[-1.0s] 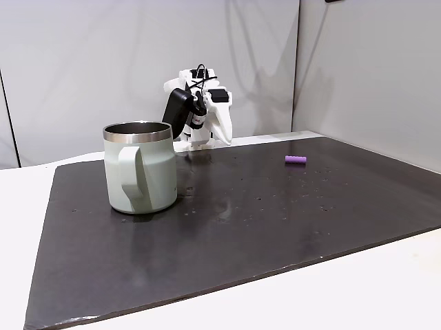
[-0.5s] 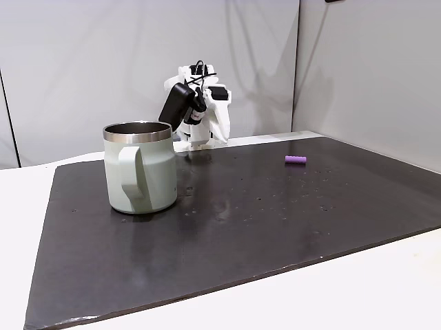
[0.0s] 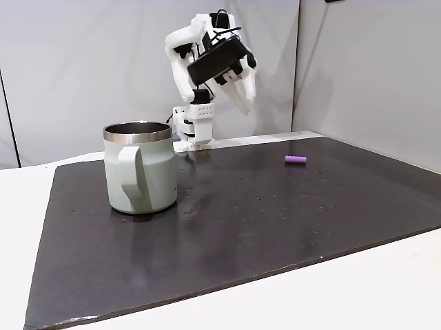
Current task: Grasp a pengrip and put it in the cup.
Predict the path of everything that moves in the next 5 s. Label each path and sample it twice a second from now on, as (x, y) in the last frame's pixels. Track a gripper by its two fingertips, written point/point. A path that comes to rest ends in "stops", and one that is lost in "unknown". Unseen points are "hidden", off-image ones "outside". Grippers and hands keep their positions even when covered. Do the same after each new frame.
purple pen grip: (296, 159) (296, 159) (296, 159) (296, 159) (292, 159) (291, 157) (264, 129) (221, 98) (168, 67) (137, 65) (126, 81)
white robot gripper: (246, 114)/(249, 111) (272, 121)/(285, 117) (289, 146)/(302, 142) (301, 153)/(310, 149) (286, 162)/(296, 157) (287, 162)/(291, 157) (260, 134)/(266, 129) (217, 100)/(225, 98) (164, 71)/(172, 68) (132, 70)/(141, 67) (121, 86)/(130, 83)

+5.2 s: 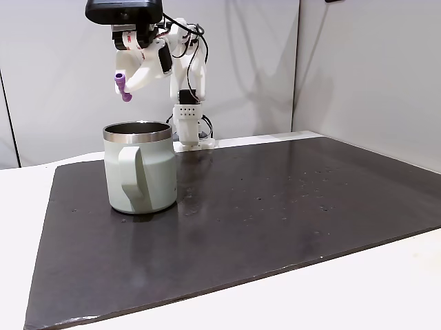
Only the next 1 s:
white robot gripper: (118, 92)/(127, 90) (116, 94)/(140, 91) (114, 95)/(153, 92)

